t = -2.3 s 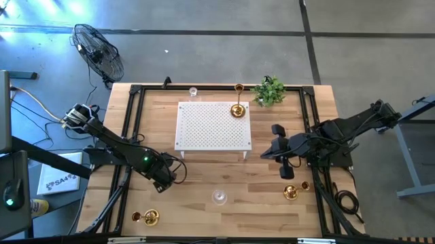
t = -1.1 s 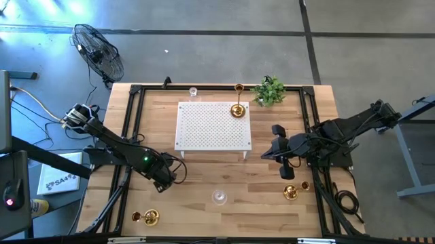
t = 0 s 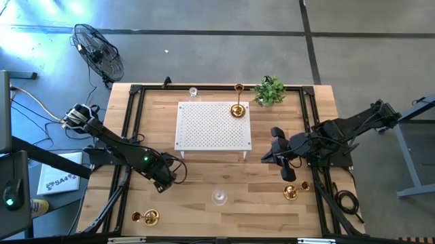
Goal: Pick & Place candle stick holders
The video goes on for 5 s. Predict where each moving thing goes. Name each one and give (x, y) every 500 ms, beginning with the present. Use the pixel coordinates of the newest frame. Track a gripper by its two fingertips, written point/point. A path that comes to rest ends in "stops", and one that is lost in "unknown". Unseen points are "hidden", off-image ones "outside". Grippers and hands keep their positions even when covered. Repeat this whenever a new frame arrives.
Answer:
robot's right gripper: (261, 162)/(261, 160) (261, 158)/(260, 149) stops

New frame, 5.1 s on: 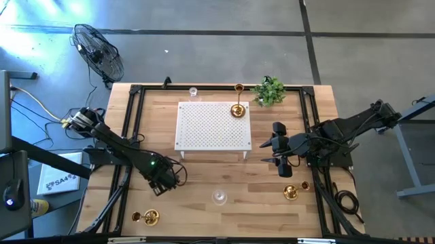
clear glass candlestick holder: hidden hidden hidden hidden hidden hidden hidden (183, 157) (186, 146) (188, 135) (187, 124)
robot's left gripper: (152, 174)/(155, 181) (155, 173)/(158, 180) (152, 172)/(155, 179) (153, 172)/(156, 180) (155, 171)/(157, 179) (159, 165)/(161, 172) (168, 158)/(169, 165) (175, 150)/(176, 158) (179, 138)/(181, 146) (181, 129)/(183, 136) (180, 119)/(183, 126)

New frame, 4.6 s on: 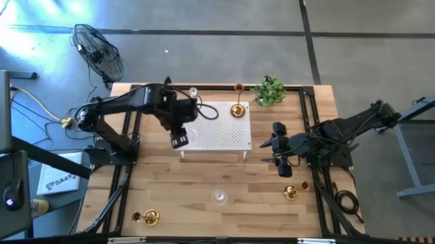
clear glass candlestick holder: (188, 133) (187, 122) (186, 110) stops
robot's left gripper: (181, 127)/(183, 134) (180, 117)/(182, 123) (178, 107)/(181, 113) (180, 106)/(183, 112) (181, 106)/(184, 113) (182, 107)/(186, 116) (184, 105)/(188, 114) (186, 102)/(190, 112) (190, 101)/(194, 110) (197, 99)/(201, 108) (207, 108)/(209, 118)

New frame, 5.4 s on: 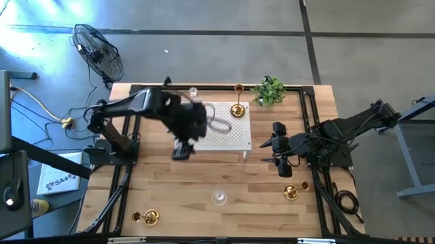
robot's left gripper: (197, 143)/(195, 154) (177, 175)/(175, 188) (159, 192)/(162, 205) (146, 203)/(152, 215) (132, 213)/(141, 222) (128, 218)/(138, 227) (126, 217)/(136, 226) (131, 215)/(141, 223) (130, 214)/(141, 221) (130, 213)/(139, 221) (134, 214)/(143, 222)

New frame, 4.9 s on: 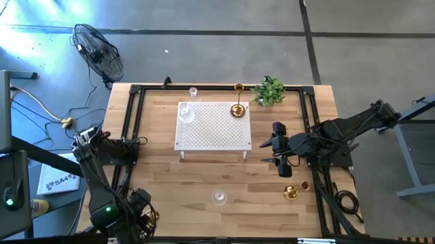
gold candlestick holder: (147, 218) (147, 218) (147, 218) (147, 218) (147, 218) hidden hidden hidden hidden (193, 171) (209, 171)
robot's left gripper: (133, 213)/(143, 222) (135, 214)/(145, 223) (137, 214)/(146, 222) (135, 214)/(144, 223) (138, 213)/(145, 220) (138, 213)/(142, 218) (148, 205)/(151, 211) (158, 193)/(160, 198) (174, 178)/(175, 185) (183, 165)/(184, 171) (200, 171)/(199, 177)

